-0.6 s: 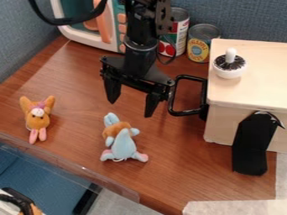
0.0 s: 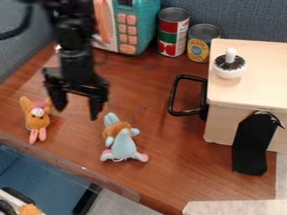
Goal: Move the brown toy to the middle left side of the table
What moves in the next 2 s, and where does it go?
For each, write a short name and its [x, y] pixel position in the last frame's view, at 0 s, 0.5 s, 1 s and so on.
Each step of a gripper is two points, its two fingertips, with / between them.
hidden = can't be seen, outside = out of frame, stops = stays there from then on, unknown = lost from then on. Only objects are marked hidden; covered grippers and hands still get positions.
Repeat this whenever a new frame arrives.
brown plush bunny: [38, 117] [38, 117] [32, 115] [22, 103] [13, 80]
black robot gripper: [60, 110]/[94, 120] [14, 109]/[47, 116] [11, 120]/[39, 123] [9, 115]/[32, 116] [3, 92]/[22, 93]

